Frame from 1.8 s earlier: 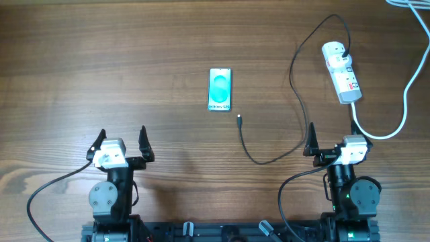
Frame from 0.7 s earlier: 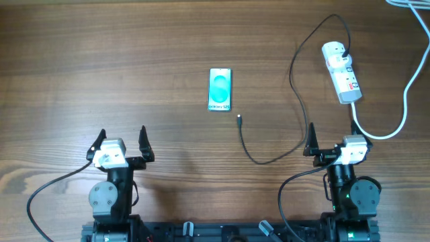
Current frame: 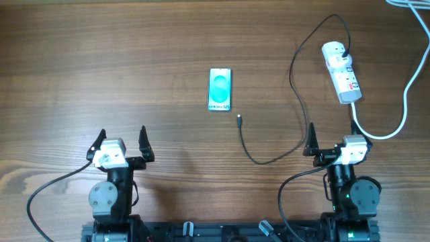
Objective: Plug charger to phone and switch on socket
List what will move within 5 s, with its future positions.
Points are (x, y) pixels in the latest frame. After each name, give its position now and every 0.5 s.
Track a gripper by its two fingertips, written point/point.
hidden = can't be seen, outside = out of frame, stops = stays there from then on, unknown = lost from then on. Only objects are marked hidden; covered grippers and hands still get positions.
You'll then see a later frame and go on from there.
robot's left gripper: (106, 130)/(142, 127) (106, 130)/(142, 127) (148, 123)/(178, 145) (112, 99)/(149, 114) (146, 63)/(179, 57) (192, 77)/(228, 71) (200, 82)/(232, 79) (205, 73)/(237, 70) (206, 84)/(236, 83) (206, 87)/(235, 89) (205, 91)/(233, 92)

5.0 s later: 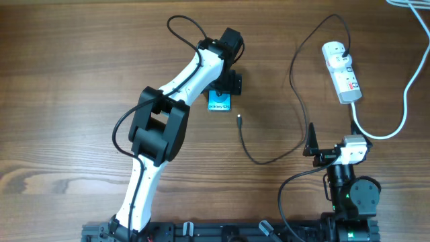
phone with turquoise screen: (220, 89) (219, 89) (218, 89) (218, 88) (218, 88) (221, 83) (224, 80) (223, 91) (221, 101) (220, 106) (220, 106)
robot's left gripper: (205, 91)/(233, 92) (206, 91)/(233, 92) (208, 90)/(231, 92) (209, 90)/(230, 92) (210, 90)/(230, 91) (212, 91)/(232, 91) (215, 84)/(237, 80) (209, 83)/(230, 78) (210, 96)/(232, 95) (208, 107)/(234, 106) (207, 102)/(236, 101)

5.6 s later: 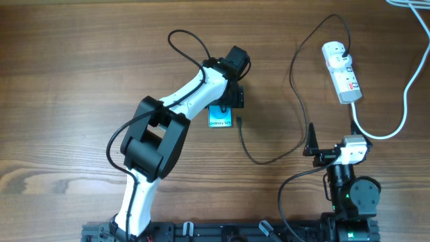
phone with turquoise screen: (220, 106) (220, 106) (220, 106) (220, 106) (220, 106) (219, 104) (218, 95) stops
robot's left gripper: (209, 103)/(235, 104) (210, 104)/(233, 104) (210, 104)/(232, 104) (211, 104)/(231, 103) (212, 104)/(230, 103) (207, 101)/(227, 100) (198, 92)/(220, 90) (205, 91)/(235, 88) (206, 92)/(236, 90) (207, 94)/(234, 91) (206, 94)/(231, 93)

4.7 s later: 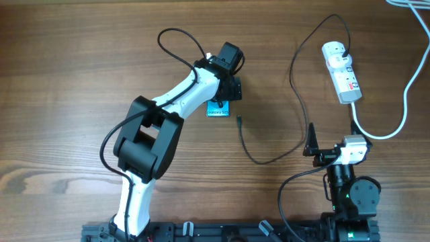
phone with turquoise screen: (218, 95) (218, 95) (217, 95) (216, 95) (216, 95) (215, 97) (214, 99) (211, 101) (210, 103) (210, 100) (210, 96)
robot's left gripper: (207, 95)/(234, 93) (205, 94)/(230, 93) (204, 94)/(229, 93) (205, 95)/(227, 94) (206, 95)/(226, 94) (205, 96)/(225, 96) (206, 99)/(225, 99) (205, 102)/(224, 99) (202, 103)/(221, 99) (202, 100)/(221, 95) (202, 96)/(220, 89)

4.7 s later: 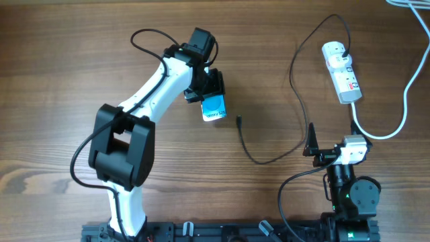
phone with turquoise screen: (211, 97) (210, 95) (210, 89) (211, 82) (213, 76) (214, 74) (214, 73) (214, 73) hidden hidden hidden
robot's left gripper: (203, 97)/(222, 92) (201, 96)/(219, 88) (210, 97)/(226, 86) (205, 88)/(215, 72) (208, 83)/(215, 64) (210, 82)/(216, 62) (211, 81)/(216, 59) stops
robot's right gripper: (312, 124)/(350, 122) (312, 124)/(350, 122) (312, 124)/(350, 122) (301, 126)/(334, 120) (300, 139)/(303, 127) (302, 94)/(325, 101) (216, 100)/(251, 97) (207, 78)/(238, 80) (208, 74)/(231, 76) (209, 73)/(227, 74) (210, 72)/(225, 73)

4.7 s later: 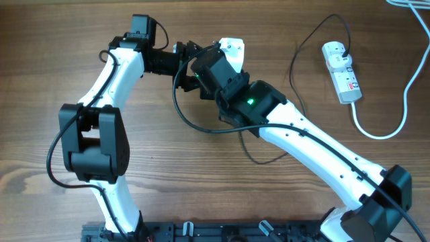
robot's left gripper: (212, 81)/(216, 58) (212, 81)/(216, 57) (213, 80)/(217, 57) (212, 81)/(216, 56) (208, 80)/(212, 49) (204, 79)/(208, 48) (206, 74)/(208, 53) (208, 70)/(209, 57) (208, 67)/(208, 61) (208, 64)/(208, 64) (207, 66)/(207, 66)
robot's right gripper: (210, 73)/(225, 74) (211, 72)/(222, 72) (214, 71)/(219, 72) (217, 71)/(218, 72) (218, 71)/(219, 72) (219, 70)/(220, 71) (217, 74)/(217, 75) (214, 71)/(214, 72) (213, 69)/(213, 70) (210, 67)/(211, 75) (195, 59)/(216, 85)

